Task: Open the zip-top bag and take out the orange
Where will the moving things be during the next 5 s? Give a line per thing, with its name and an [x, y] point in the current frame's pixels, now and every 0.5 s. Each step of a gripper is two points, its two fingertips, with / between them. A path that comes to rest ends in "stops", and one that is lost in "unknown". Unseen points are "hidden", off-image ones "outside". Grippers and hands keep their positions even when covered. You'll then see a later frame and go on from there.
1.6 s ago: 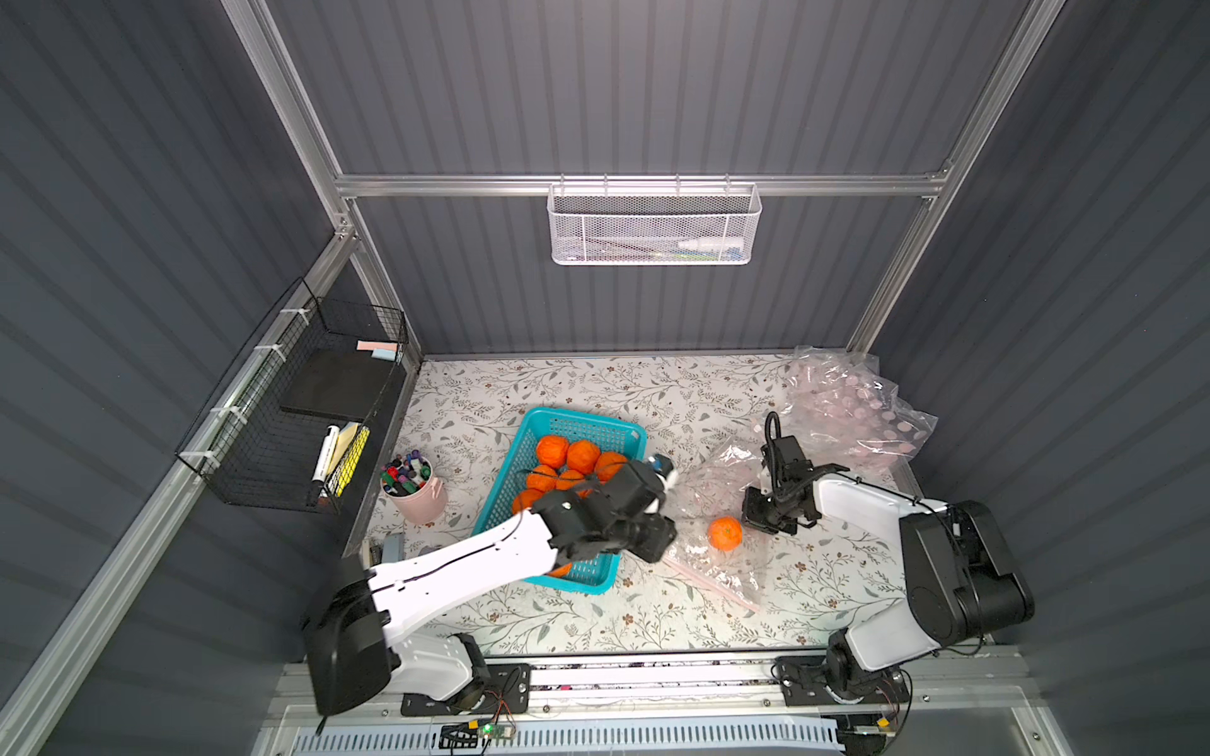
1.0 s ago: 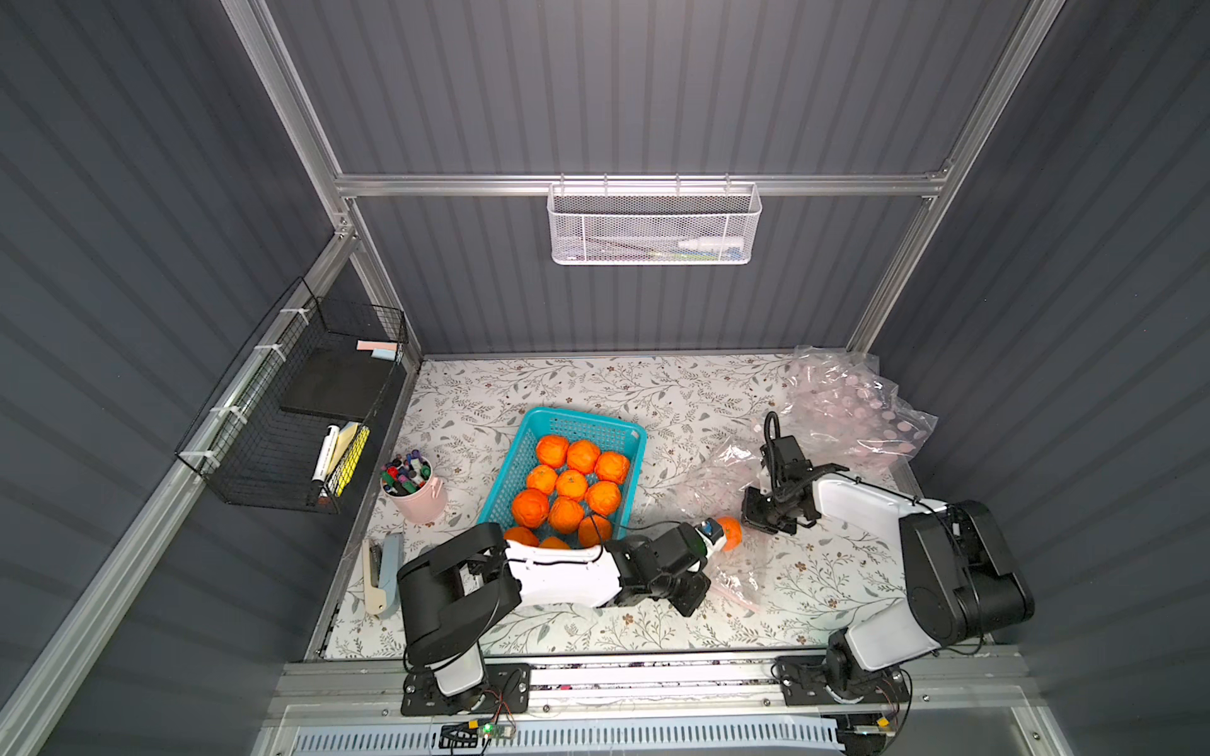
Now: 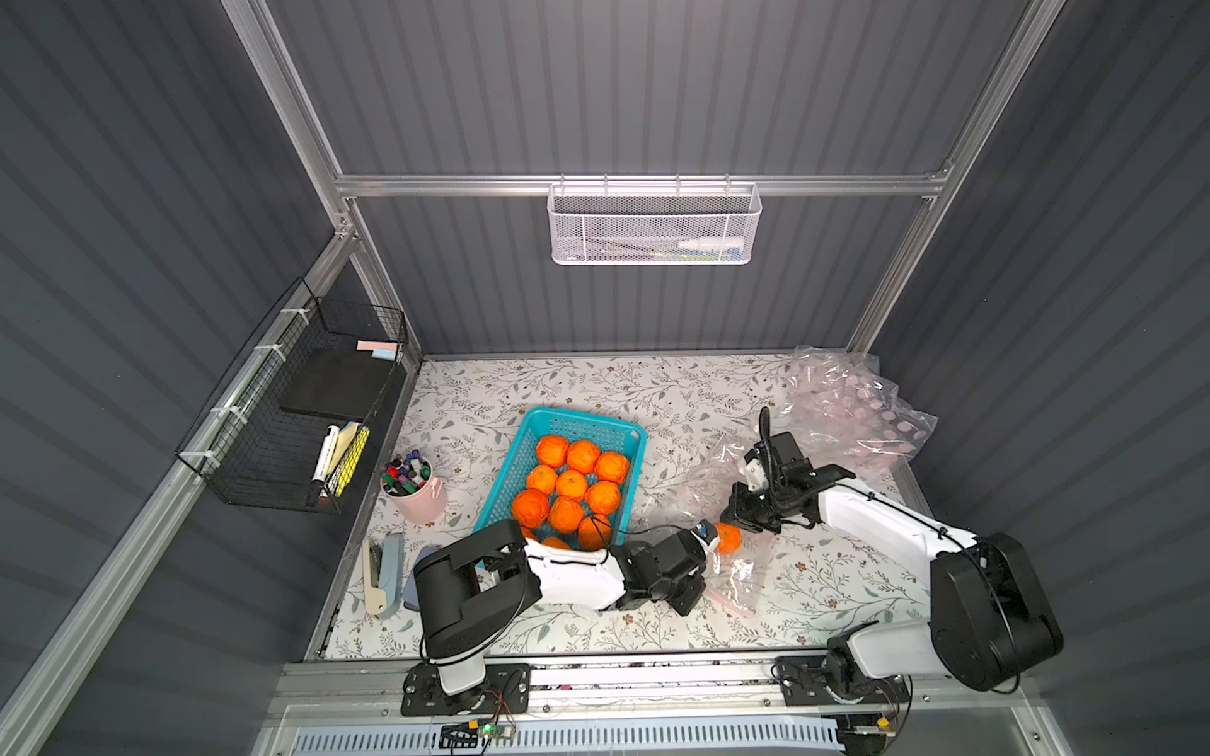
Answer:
orange: [726, 539] [726, 556] [726, 567] [728, 568] [722, 578] [720, 580] [724, 580] stops
robot's left gripper: [693, 580]/[702, 587] [687, 578]/[707, 595] [699, 589]/[704, 594] [696, 591]/[701, 596] [690, 585]/[707, 601] [686, 594]/[698, 605] [696, 593]/[711, 609] [696, 578]/[724, 609] [709, 560]/[739, 593] [715, 560]/[745, 593] [720, 568]/[740, 592]
robot's right gripper: [721, 519]/[724, 520] [718, 542]/[721, 543] [718, 539]/[720, 540] [736, 527]/[741, 528] [734, 563]/[735, 563] [716, 556]/[716, 556] stops

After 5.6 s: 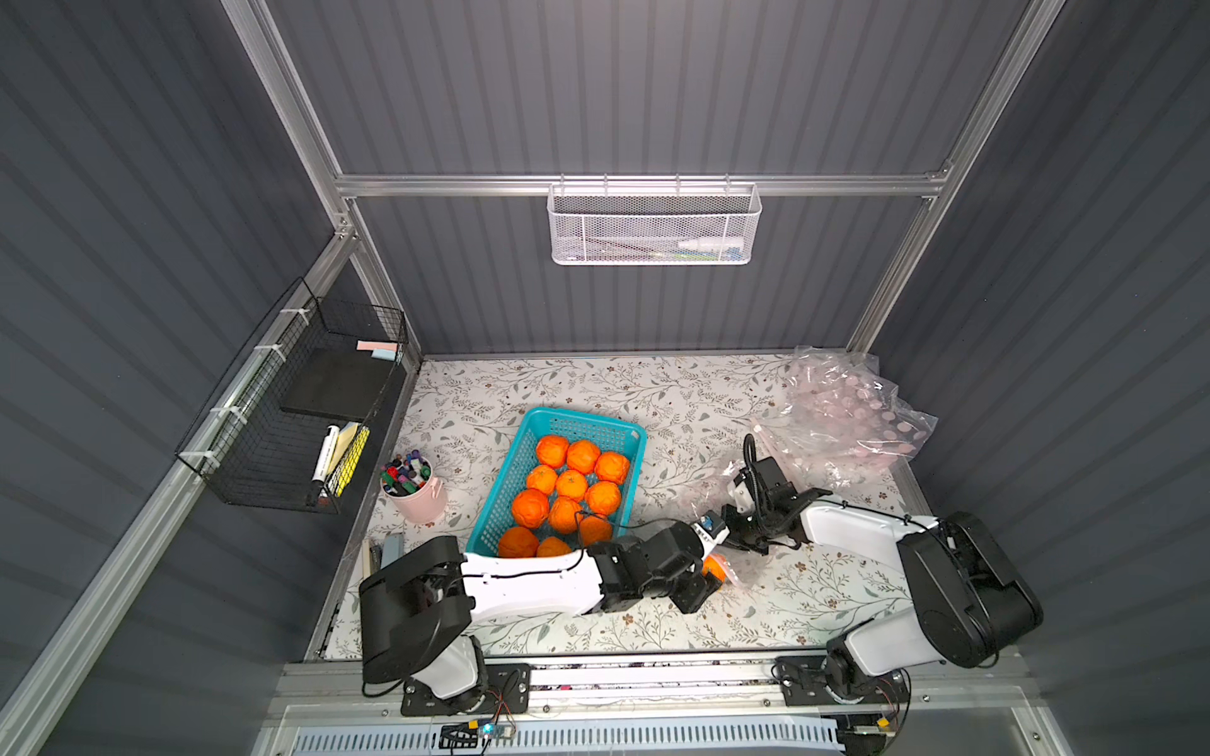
orange: [711, 569] [673, 548] [662, 544] hidden hidden [586, 565] [586, 567] [595, 565] [616, 563] [634, 562] [653, 562]
clear zip-top bag: [720, 533] [718, 533] [718, 541] [709, 542] [709, 542] [709, 542] [713, 547] [721, 544] [728, 543] [738, 543] [748, 544]
teal basket of oranges: [562, 497] [562, 497] [562, 497] [562, 497] [562, 497] [562, 497] [562, 497] [568, 498] [584, 500] [597, 504] [610, 508]
robot's left gripper: [695, 562]/[718, 583] [657, 549]/[680, 566] [645, 541]/[667, 558] [588, 532]/[615, 540] [575, 555]/[601, 561] [571, 557]/[609, 566] [584, 544]/[616, 551] [617, 546]/[644, 554] [655, 541]/[678, 549] [684, 538]/[710, 553] [520, 443]/[563, 438]
robot's right gripper: [714, 541]/[714, 541] [715, 541]/[715, 541] [715, 540]/[715, 540] [715, 540]/[715, 540] [715, 540]/[715, 540] [715, 540]/[715, 540] [729, 525]/[731, 525] [761, 514]/[773, 515] stops

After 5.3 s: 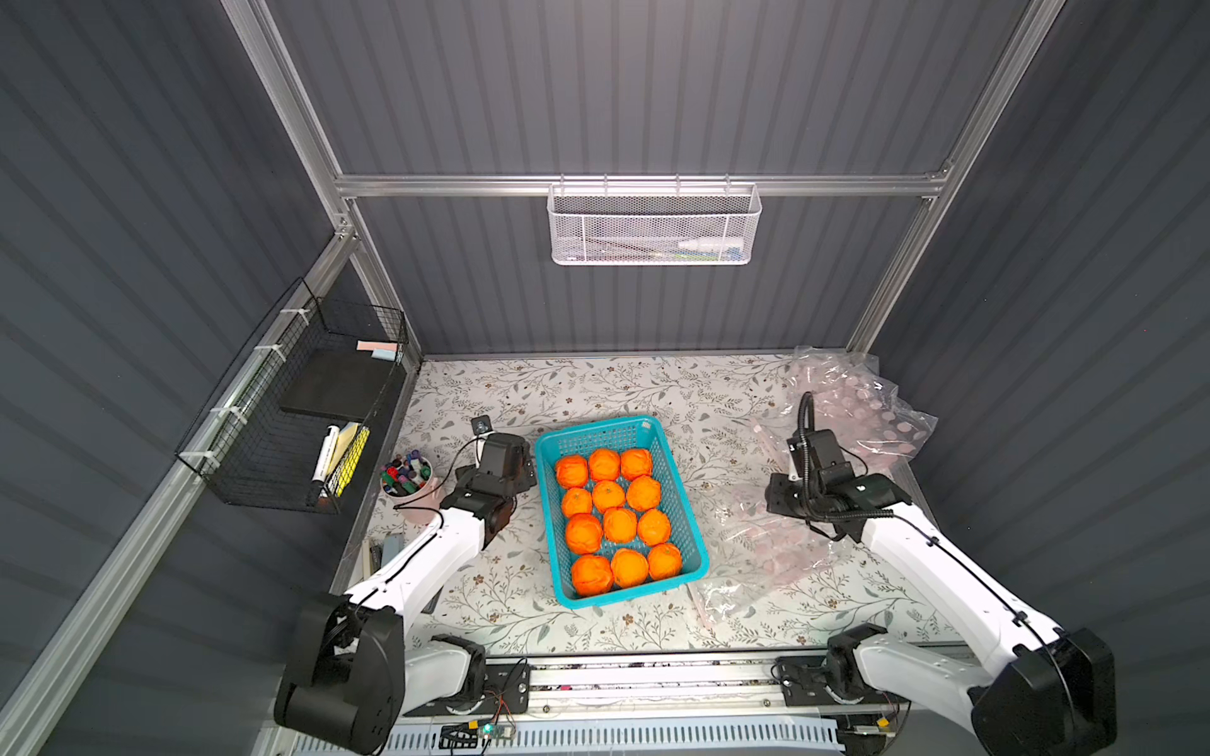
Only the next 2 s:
robot's right gripper: [767, 492]/[788, 496] [801, 461]/[831, 473] [806, 475]/[837, 485] [781, 469]/[812, 473] [776, 448]/[819, 451]

